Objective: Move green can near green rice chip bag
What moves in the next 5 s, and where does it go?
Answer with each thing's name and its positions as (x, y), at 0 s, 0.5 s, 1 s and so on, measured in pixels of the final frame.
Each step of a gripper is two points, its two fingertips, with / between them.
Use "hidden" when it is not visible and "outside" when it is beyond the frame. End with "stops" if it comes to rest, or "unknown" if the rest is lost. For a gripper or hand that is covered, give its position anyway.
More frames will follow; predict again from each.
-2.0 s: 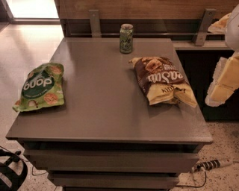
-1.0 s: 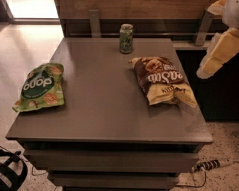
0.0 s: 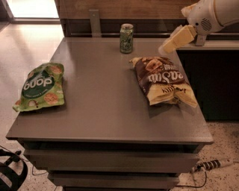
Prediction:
robot gripper: (161, 51)/(183, 11) (157, 49)/(177, 12) (148, 45)/(167, 15) (141, 43)/(160, 17) (134, 41)/(153, 18) (128, 40)/(146, 21) (122, 42)/(137, 26) (120, 42)/(133, 28) (117, 42)/(130, 28) (116, 42)/(127, 29) (117, 39)/(122, 33)

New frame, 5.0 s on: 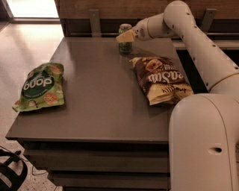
green soda can: (125, 39) (124, 39) (123, 39) (122, 39) (121, 39) (120, 39) (118, 38) (110, 49) (101, 60) (97, 65) (92, 71)
robot gripper: (117, 39)/(122, 33) (117, 39)/(120, 33) (117, 39)/(119, 34) (116, 39)/(118, 34) (115, 39)/(117, 34) (114, 40)/(116, 33) (112, 40)/(115, 33) (104, 51)/(106, 43) (95, 62)/(98, 53) (90, 68)/(93, 59) (85, 74)/(88, 64)

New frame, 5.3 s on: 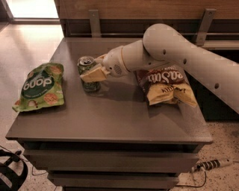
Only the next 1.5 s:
robot gripper: (82, 78)/(85, 67) (81, 78)/(85, 67) (81, 82)/(87, 65) (80, 87)/(88, 62)

